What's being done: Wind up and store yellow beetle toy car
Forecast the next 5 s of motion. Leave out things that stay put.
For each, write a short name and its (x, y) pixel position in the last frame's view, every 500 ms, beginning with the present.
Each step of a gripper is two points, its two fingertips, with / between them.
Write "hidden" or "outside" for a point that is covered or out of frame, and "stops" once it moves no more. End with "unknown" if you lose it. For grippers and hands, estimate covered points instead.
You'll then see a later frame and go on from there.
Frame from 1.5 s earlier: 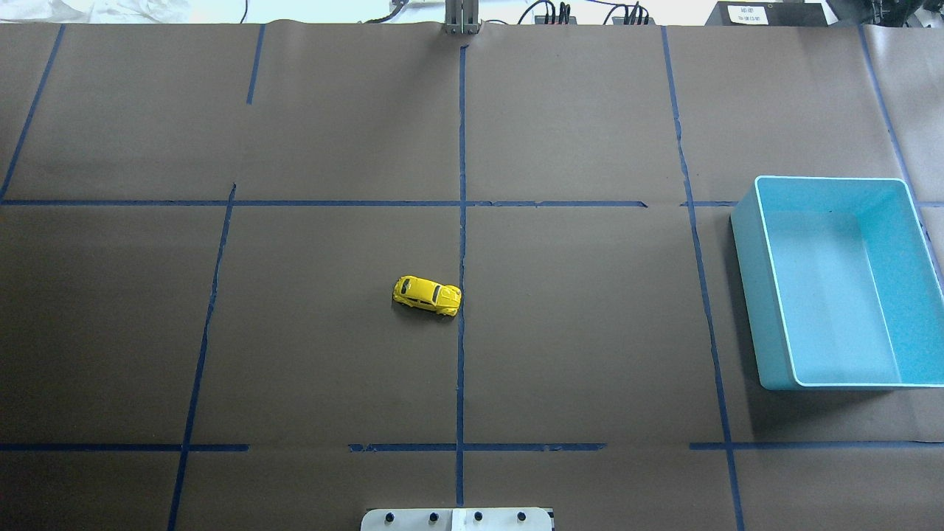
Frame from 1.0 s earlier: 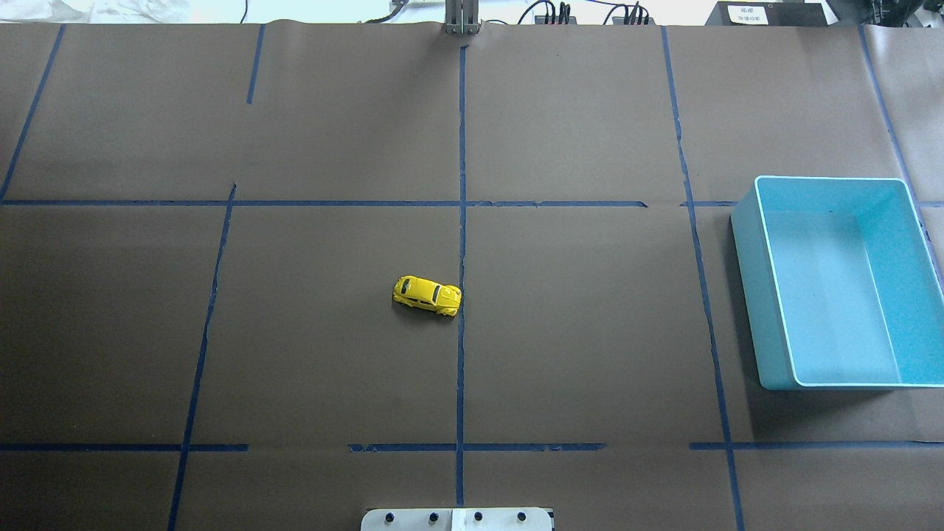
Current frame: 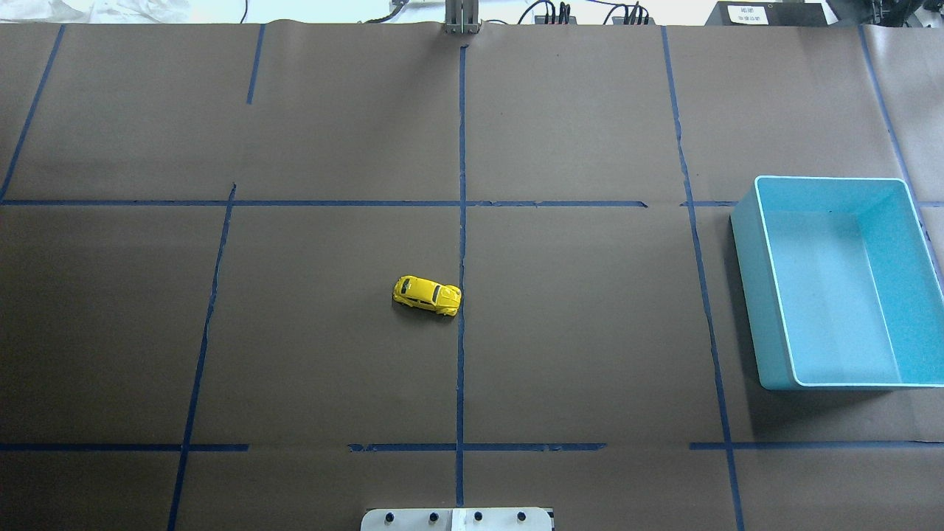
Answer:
robot's left gripper: outside outside (35, 146)/(78, 172) (180, 158)/(212, 193) (315, 191)/(339, 234) (383, 214)/(401, 266) (404, 211)/(400, 272) (417, 228)/(408, 286) (426, 241)/(416, 295) (428, 258)/(417, 310) (426, 261)/(415, 312)

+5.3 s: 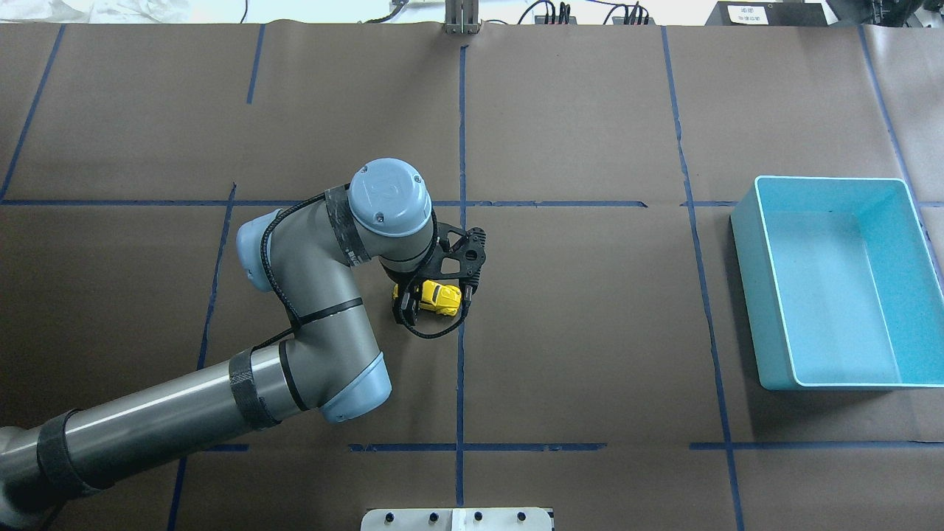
yellow beetle toy car: (428, 295) (428, 296) (428, 288) (428, 280) (432, 274) (434, 274) (434, 276) (435, 273) (440, 269) stops
robot's left gripper: (428, 263)/(417, 314) (430, 274)/(421, 312) (430, 279)/(427, 307) (426, 263)/(424, 292) (435, 252)/(434, 282) (434, 246)/(431, 290) (428, 259)/(426, 299) (431, 263)/(429, 290) (436, 255)/(434, 282) stops

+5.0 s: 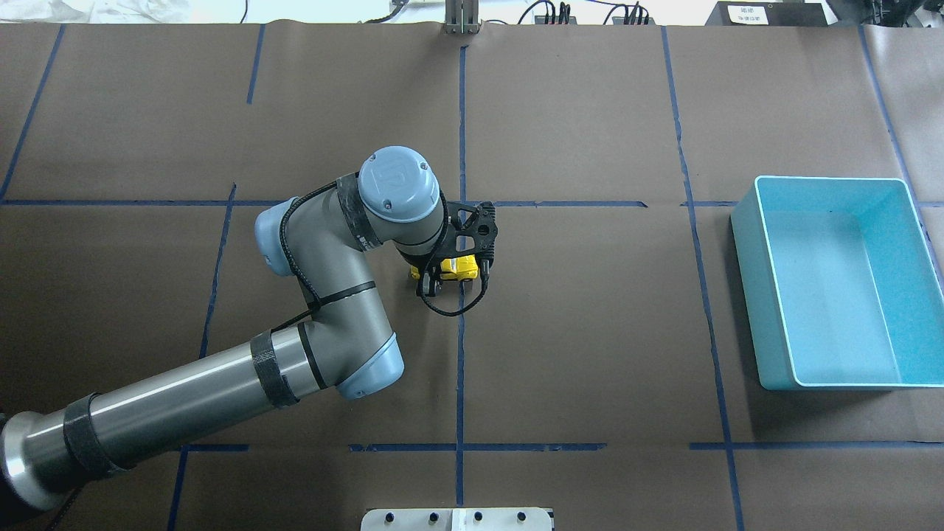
yellow beetle toy car: (444, 267) (441, 268) (437, 267) (433, 267) (431, 273) (431, 278) (430, 279) (428, 280) (423, 280) (416, 281) (410, 282)
robot's left gripper: (440, 256)/(438, 282) (435, 257)/(433, 283) (432, 255)/(430, 282) (429, 254)/(427, 281) (427, 261)/(425, 288) (427, 267)/(425, 294) (426, 268)/(424, 294) (423, 268)/(421, 295) (417, 269)/(415, 296) (412, 270)/(409, 297) (404, 271)/(402, 298)

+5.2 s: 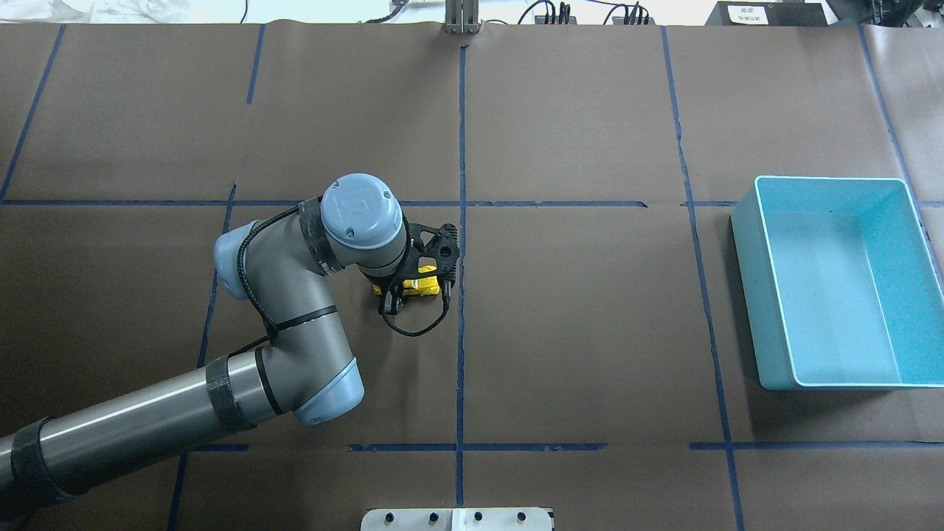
yellow beetle toy car: (407, 282) (400, 283) (397, 283) (389, 283) (382, 285) (381, 285) (378, 285) (375, 286) (366, 287) (357, 287) (348, 289)
robot's left gripper: (402, 272)/(400, 298) (395, 273)/(392, 300) (390, 273)/(387, 299) (386, 272)/(384, 299) (380, 273)/(378, 300) (378, 273)/(376, 300) (375, 274)/(372, 301) (370, 276)/(368, 303) (361, 277)/(359, 304) (357, 278)/(354, 305) (351, 278)/(348, 305)

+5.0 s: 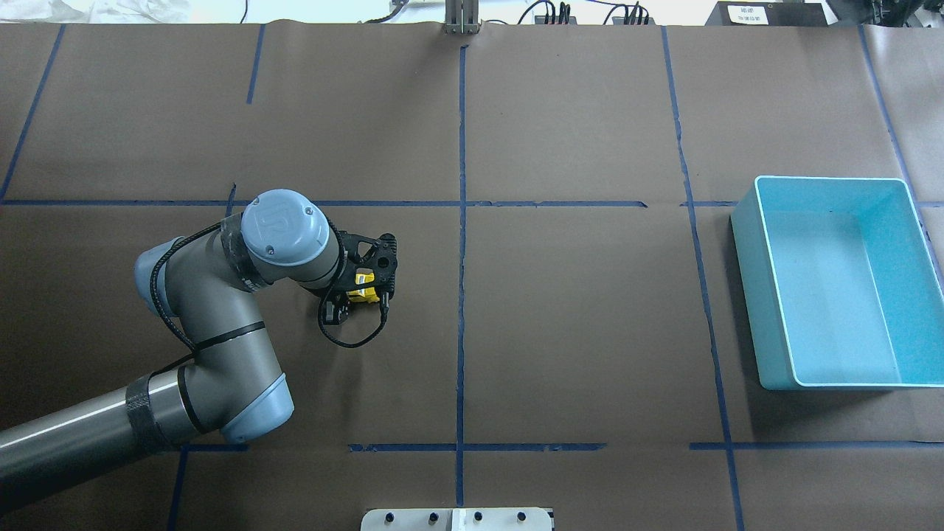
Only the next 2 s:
yellow beetle toy car: (348, 289) (347, 289) (347, 291) (362, 291) (403, 289)

